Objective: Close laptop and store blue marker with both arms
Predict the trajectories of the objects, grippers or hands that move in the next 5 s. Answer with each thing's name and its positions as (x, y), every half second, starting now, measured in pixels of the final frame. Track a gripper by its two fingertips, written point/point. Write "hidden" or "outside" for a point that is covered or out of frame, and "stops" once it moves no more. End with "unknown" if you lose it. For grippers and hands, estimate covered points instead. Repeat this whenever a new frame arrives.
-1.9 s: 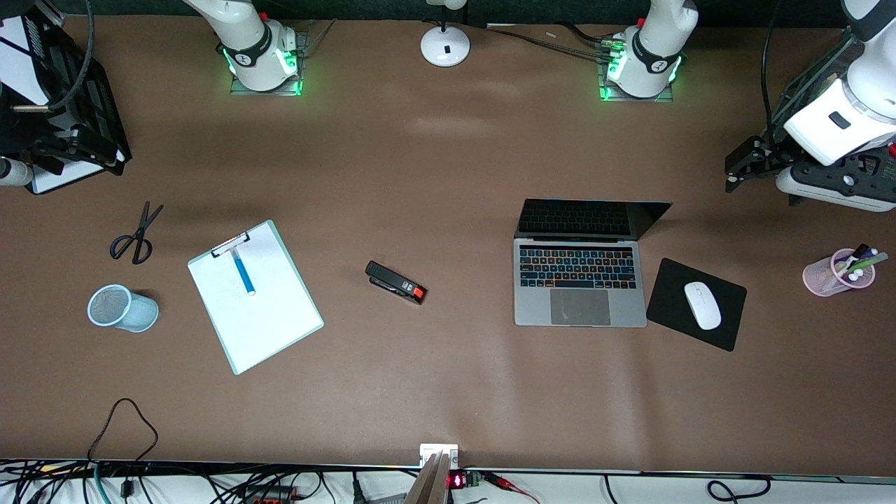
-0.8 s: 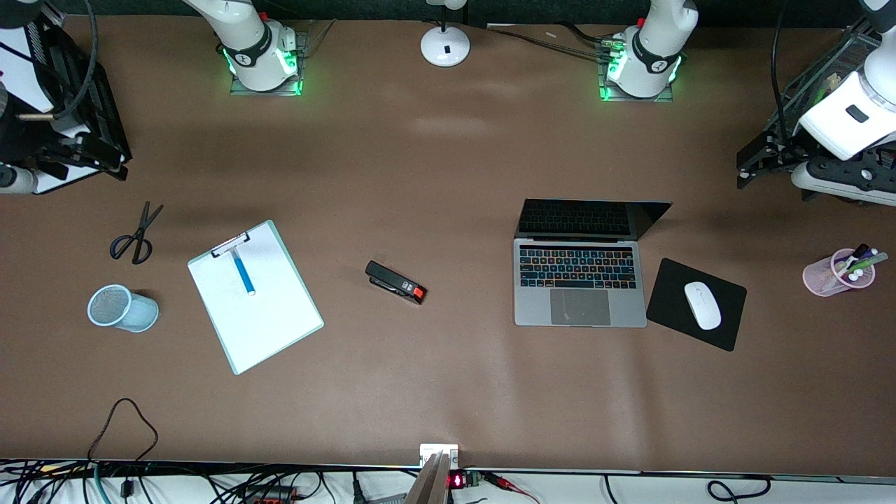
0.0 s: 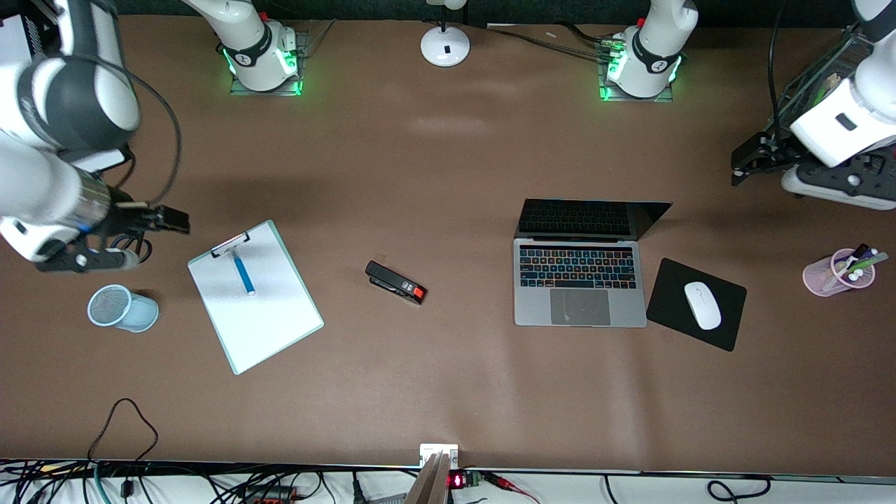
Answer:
silver laptop: (582, 263) (582, 263) (582, 263) (582, 263) (582, 263) (582, 263) (582, 266) (582, 273) (581, 281) stops
blue marker: (242, 270) (242, 270) (242, 270) (242, 270) (242, 270) (242, 270) (242, 270) (229, 277) (193, 285) (160, 289) (144, 295)
robot's left gripper: (735, 181)/(793, 193) (652, 189)/(702, 204) (584, 173)/(632, 182) (579, 163)/(604, 167) (600, 166)/(600, 166) (594, 179)/(595, 179) (595, 197)/(596, 197) (594, 220)/(594, 221) (594, 250)/(595, 250) (585, 261)/(585, 262) (583, 275)/(583, 275)
robot's right gripper: (136, 231)/(183, 229) (173, 277)/(211, 263) (201, 293)/(229, 279) (230, 296)/(252, 283) (239, 298)/(256, 286) (241, 297)/(254, 287) (245, 294)/(251, 290) (236, 303)/(242, 299) (206, 312)/(212, 307) (171, 306)/(177, 300) (139, 310)/(143, 302)

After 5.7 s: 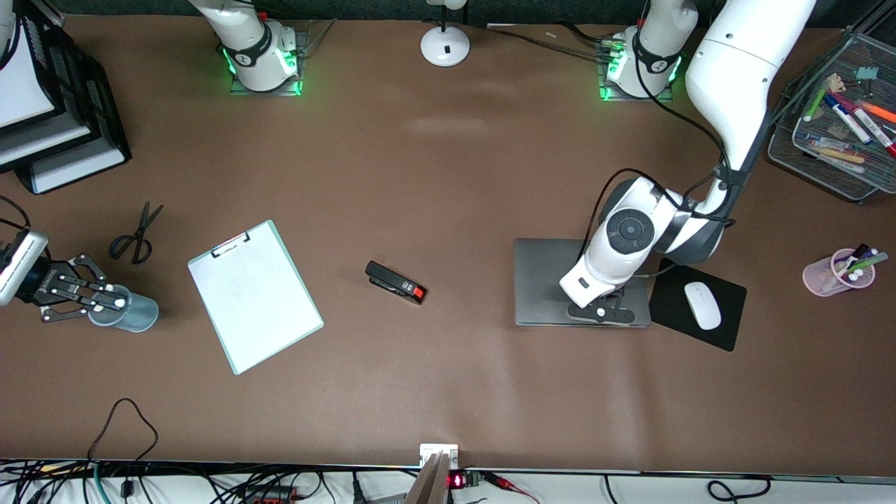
robot's left gripper: (584, 298)/(584, 298) (577, 303)/(577, 303) (575, 304)/(575, 304) (576, 303)/(580, 303) (583, 300)/(614, 303) (590, 271)/(640, 274) (590, 241)/(643, 243) (692, 220)/(748, 227) (761, 182)/(817, 188) (767, 168)/(821, 173) (766, 167)/(818, 170)
robot's right gripper: (122, 308)/(126, 300) (116, 300)/(120, 292) (116, 302)/(124, 286) (83, 316)/(106, 274) (81, 308)/(101, 265) (91, 293)/(117, 257) (99, 253)/(139, 229) (94, 214)/(145, 202) (82, 187)/(137, 176) (76, 174)/(132, 164) (58, 177)/(116, 173)

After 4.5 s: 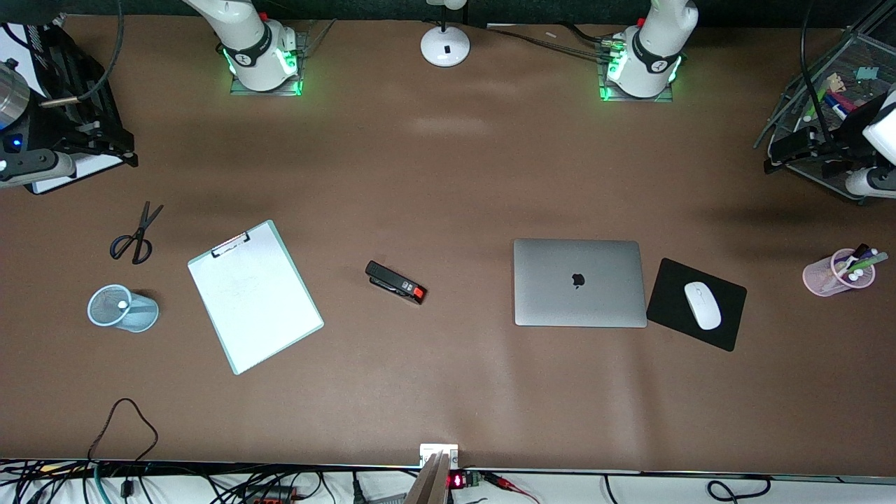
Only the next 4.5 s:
robot's left gripper: (766, 168)/(820, 173) (765, 168)/(817, 171) (763, 169)/(815, 168) (760, 185)/(813, 182) (750, 185)/(804, 183) stops
robot's right gripper: (77, 174)/(133, 164) (58, 177)/(116, 172) (71, 185)/(126, 182) (75, 185)/(129, 183) (80, 180)/(134, 177) (83, 174)/(137, 172) stops

